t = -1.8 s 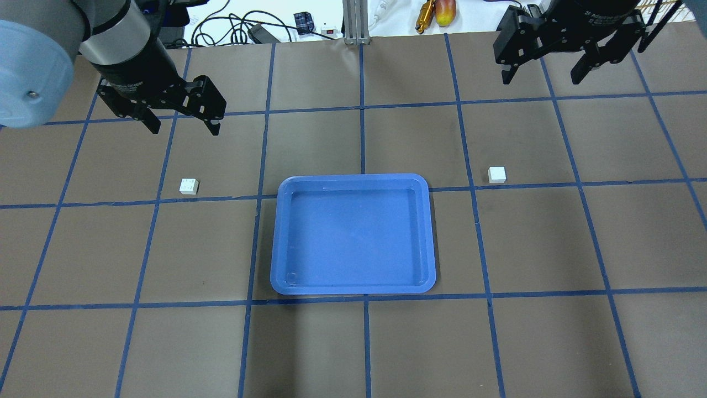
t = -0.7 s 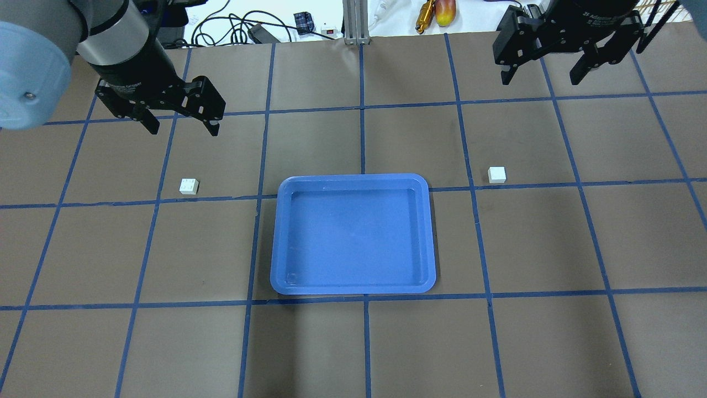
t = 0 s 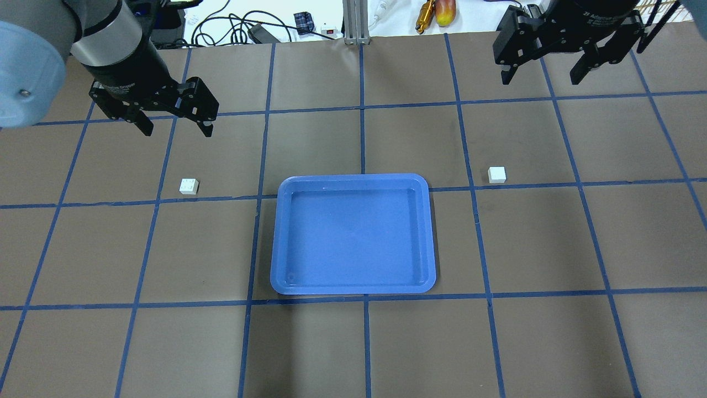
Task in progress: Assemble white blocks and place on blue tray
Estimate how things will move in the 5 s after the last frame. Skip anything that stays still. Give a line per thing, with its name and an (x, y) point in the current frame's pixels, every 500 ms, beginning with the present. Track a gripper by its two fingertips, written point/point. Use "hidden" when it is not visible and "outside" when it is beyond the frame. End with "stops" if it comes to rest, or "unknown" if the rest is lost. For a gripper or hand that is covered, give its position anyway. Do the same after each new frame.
white block: (189, 187) (189, 187) (189, 187) (189, 187) (189, 187) (189, 187) (188, 187) (187, 187) (190, 183) (212, 168) (278, 170)
robot's left gripper: (154, 132)/(208, 132) (152, 134)/(202, 133) (145, 139)/(189, 138) (156, 157)/(194, 158) (166, 174)/(202, 177) (175, 186)/(209, 189) (177, 187)/(205, 189) (179, 189)/(200, 191) (182, 187)/(196, 187) (209, 171)/(223, 171) (273, 174)/(287, 173)
robot's right gripper: (506, 80)/(569, 81) (506, 80)/(569, 80) (506, 81)/(569, 80) (520, 101)/(567, 74) (520, 144)/(547, 107) (516, 178)/(524, 139) (514, 183)/(516, 148) (506, 186)/(504, 151) (502, 191)/(498, 157) (500, 191)/(497, 162) (498, 181)/(497, 167)

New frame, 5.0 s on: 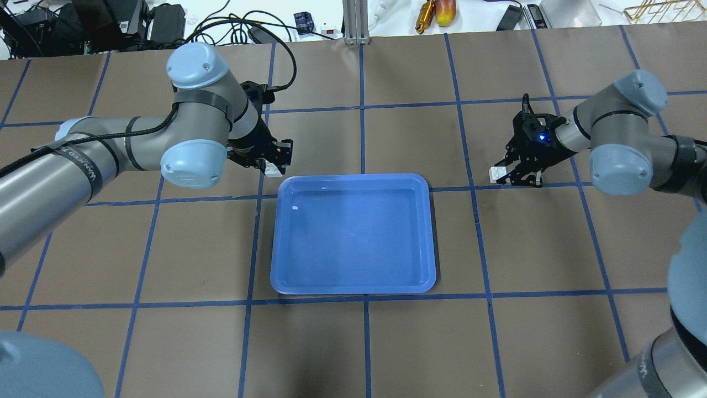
white block: (274, 168) (323, 195) (342, 209) (346, 215) stops
white block: (498, 175) (497, 166) (482, 166) (455, 174) (427, 184) (400, 187) (382, 195) (375, 203) (368, 210) (365, 215) (363, 217)
robot's left gripper: (267, 172)/(281, 171) (320, 200)/(335, 198) (338, 214)/(353, 211) (339, 218)/(361, 215) (320, 203)/(359, 197) (303, 193)/(335, 187) (319, 201)/(320, 201) (321, 206)/(321, 206) (325, 214)/(325, 214) stops
robot's right gripper: (498, 181)/(497, 168) (497, 173)/(496, 159) (483, 173)/(482, 158) (460, 186)/(460, 171) (427, 191)/(427, 176) (399, 193)/(400, 179) (377, 200)/(378, 186) (375, 211)/(376, 197) (366, 217)/(367, 203) (363, 223)/(365, 209) (363, 224)/(365, 210)

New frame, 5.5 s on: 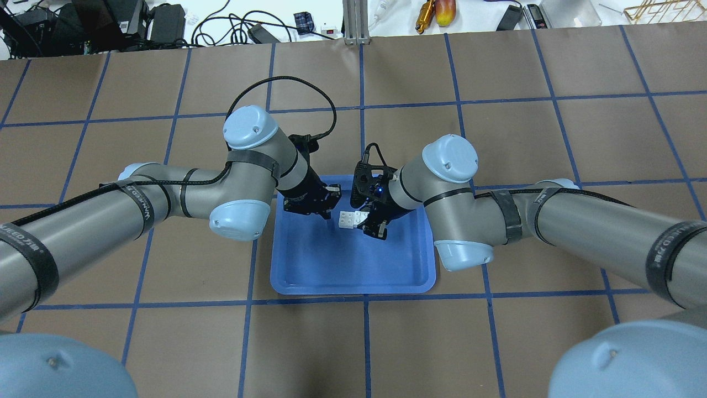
robot's left gripper: (329, 216)/(329, 216) (329, 216)/(329, 216) (329, 216)/(329, 216) (329, 216)/(330, 216) (330, 215)/(330, 215) (330, 215)/(331, 215) (333, 216)/(333, 216) (334, 214)/(334, 214) (324, 198)/(324, 198) (272, 164)/(274, 164) (190, 124)/(213, 124)
robot's right gripper: (360, 226)/(362, 212) (360, 227)/(362, 213) (358, 227)/(360, 213) (356, 228)/(358, 214) (354, 240)/(359, 205) (358, 235)/(363, 198) (368, 215)/(376, 176) (385, 168)/(397, 130) (428, 122)/(444, 84) (476, 118)/(512, 84) (479, 104)/(536, 84)

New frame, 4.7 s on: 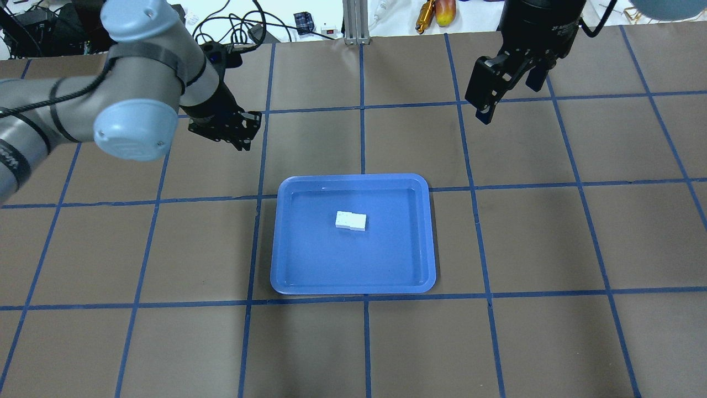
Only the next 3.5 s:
robot's left gripper: (244, 148)/(249, 147) (169, 120)/(198, 121) (156, 114)/(209, 112) stops
robot's right gripper: (483, 119)/(529, 90) (475, 89)/(532, 71) (471, 81)/(529, 65) stops

